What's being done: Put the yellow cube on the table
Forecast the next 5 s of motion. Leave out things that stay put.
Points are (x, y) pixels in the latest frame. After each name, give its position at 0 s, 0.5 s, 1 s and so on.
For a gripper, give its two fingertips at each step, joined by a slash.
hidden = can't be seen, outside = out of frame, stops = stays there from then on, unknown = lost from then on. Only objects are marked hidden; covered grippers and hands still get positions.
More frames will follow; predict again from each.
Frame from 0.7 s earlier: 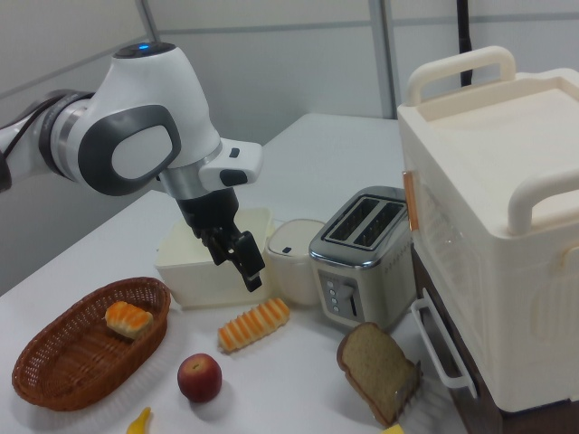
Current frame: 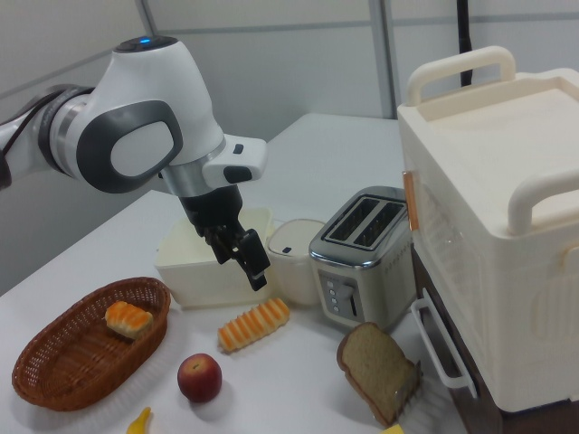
yellow cube: (394, 431) (394, 431) (394, 431) (394, 431) (394, 431) (394, 431) (392, 430) (351, 406) (309, 381) (284, 382) (266, 397)
gripper: (260, 287)/(229, 263) (243, 313)/(213, 286) (297, 407)/(273, 360) outside/(353, 405) outside/(366, 403) outside/(379, 427) outside outside (345, 408)/(325, 381) (271, 364)/(251, 347) (277, 375)/(257, 360)

